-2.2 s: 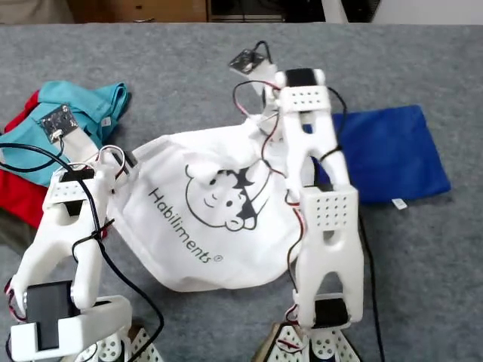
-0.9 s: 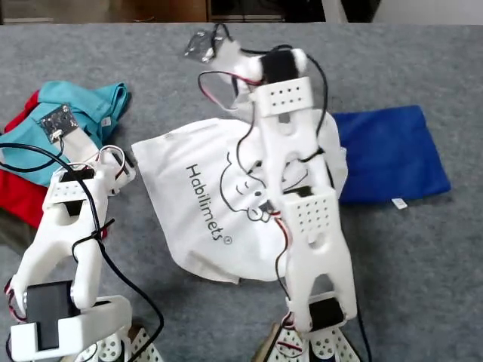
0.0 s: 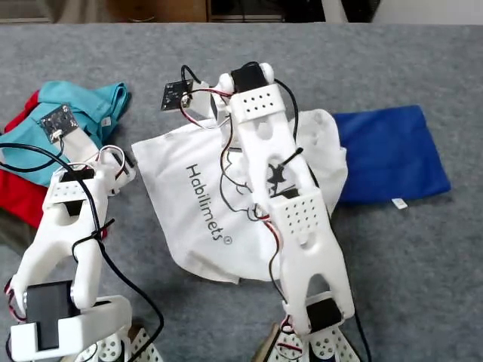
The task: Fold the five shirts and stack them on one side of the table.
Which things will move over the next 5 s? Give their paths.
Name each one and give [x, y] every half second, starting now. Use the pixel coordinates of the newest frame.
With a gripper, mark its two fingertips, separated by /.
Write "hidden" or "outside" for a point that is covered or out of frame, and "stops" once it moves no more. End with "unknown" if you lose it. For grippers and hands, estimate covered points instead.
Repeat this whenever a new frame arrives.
white printed T-shirt: [239, 192] [239, 192] [244, 185] [248, 180] [250, 181] [250, 181] [250, 181] [247, 175] [236, 147] [224, 119] [222, 106]
left gripper: [131, 174]/[114, 192] [131, 174]/[114, 192] [124, 174]/[108, 191] [123, 162]/[105, 180] [146, 124]/[124, 146] [170, 122]/[145, 141] [167, 135]/[147, 148] [155, 130]/[148, 134] [127, 92]/[121, 98] [99, 55]/[93, 61] [69, 67]/[62, 73]
right gripper: [232, 140]/[239, 118] [232, 137]/[235, 129] [281, 99]/[287, 95] [324, 73]/[330, 71] [332, 85]/[339, 85] [332, 86]/[339, 86] [332, 86]/[339, 86] [332, 80]/[339, 80] [332, 51]/[340, 50] [333, 22]/[341, 20] [340, 4]/[351, 1]

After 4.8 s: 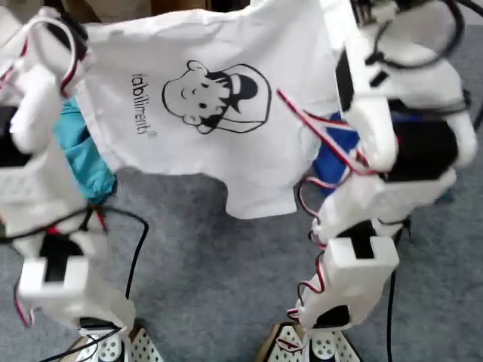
white printed T-shirt: [217, 102] [228, 112] [237, 135] [238, 157] [228, 149] [221, 146] [227, 168] [230, 180] [230, 182] stops
left gripper: [82, 32]/[76, 38] [48, 119]/[42, 124] [34, 172]/[27, 177] [52, 162]/[46, 167] [74, 131]/[67, 137] [95, 114]/[89, 120] [119, 151]/[113, 156] [131, 184]/[125, 188] [135, 204]/[129, 208] [142, 218]/[135, 221] [147, 232]/[138, 233]
right gripper: [333, 5]/[342, 2] [350, 3]/[364, 1] [361, 3]/[379, 0] [347, 6]/[364, 2] [312, 12]/[324, 8] [285, 21]/[294, 16] [299, 62]/[307, 58] [310, 115]/[317, 111] [316, 166]/[322, 162] [319, 196]/[326, 191] [320, 204]/[327, 199]

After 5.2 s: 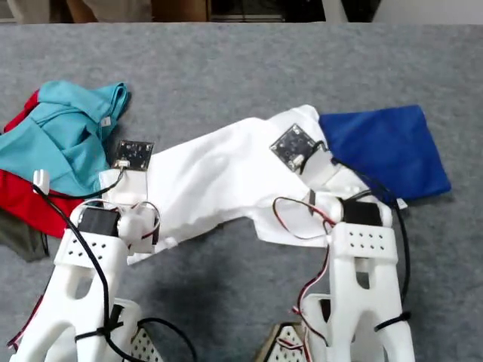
left gripper: [148, 238]/[138, 239] [152, 240]/[128, 238] [138, 213]/[111, 216] [142, 191]/[112, 199] [118, 202]/[95, 207] [110, 192]/[98, 195] [115, 188]/[91, 192] [127, 232]/[102, 233] [125, 235]/[105, 235] [125, 219]/[101, 221] [128, 216]/[104, 219]
right gripper: [321, 204]/[328, 200] [318, 213]/[337, 196] [329, 208]/[346, 189] [315, 155]/[335, 138] [291, 131]/[312, 117] [301, 129]/[319, 114] [315, 108]/[334, 94] [300, 129]/[319, 115] [315, 134]/[330, 121] [314, 145]/[329, 130] [301, 191]/[312, 173]

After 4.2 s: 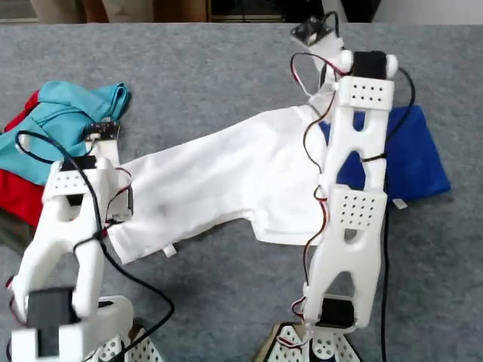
white printed T-shirt: [226, 184] [226, 184] [226, 184] [226, 184] [226, 184] [226, 185] [225, 186] [225, 186] [224, 185] [222, 184] [214, 180]
left gripper: [124, 222]/[100, 222] [127, 218]/[102, 220] [129, 214]/[105, 219] [131, 211]/[107, 217] [130, 208]/[108, 213] [125, 206]/[109, 210] stops
right gripper: [321, 117]/[340, 104] [309, 163]/[322, 147] [296, 210]/[305, 190] [287, 237]/[294, 215] [284, 244]/[289, 221] [284, 243]/[287, 226] [284, 243]/[287, 230] [282, 241]/[285, 230] [278, 234]/[280, 226] [271, 213]/[273, 206] [262, 164]/[264, 157]

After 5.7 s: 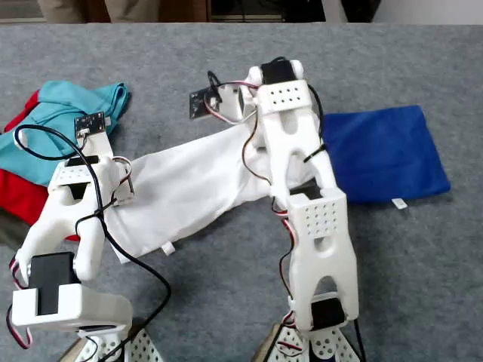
left gripper: [122, 206]/[110, 209] [122, 206]/[110, 209] [122, 206]/[110, 209] [121, 206]/[109, 209] [118, 204]/[100, 208] [114, 202]/[92, 208] [103, 208]/[77, 219] [118, 213]/[89, 223] [120, 214]/[94, 225] [113, 206]/[104, 210] [112, 186]/[104, 189]
right gripper: [257, 144]/[257, 131] [261, 137]/[263, 118] [274, 149]/[277, 131] [281, 137]/[285, 119] [292, 134]/[305, 117] [304, 131]/[325, 115] [315, 145]/[338, 138] [328, 149]/[348, 146] stops

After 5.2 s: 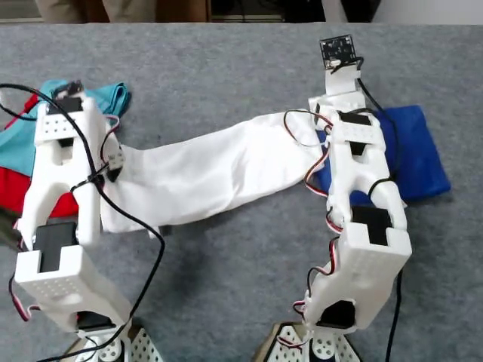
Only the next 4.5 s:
white printed T-shirt: [213, 171] [222, 165] [242, 161] [257, 158] [260, 155] stops
left gripper: [112, 179]/[103, 183] [141, 153]/[133, 155] [199, 141]/[191, 141] [258, 135]/[250, 135] [285, 136]/[277, 136] [297, 134]/[280, 137] [302, 128]/[275, 134] [214, 116]/[188, 124] [146, 126]/[122, 134] [136, 126]/[113, 133]
right gripper: [328, 151]/[347, 148] [332, 151]/[352, 149] [350, 149]/[370, 150] [363, 148]/[382, 151] [364, 148]/[383, 151] [366, 149]/[385, 152] [367, 149]/[386, 152] [361, 145]/[381, 148] [311, 116]/[332, 106] [266, 119]/[286, 105]

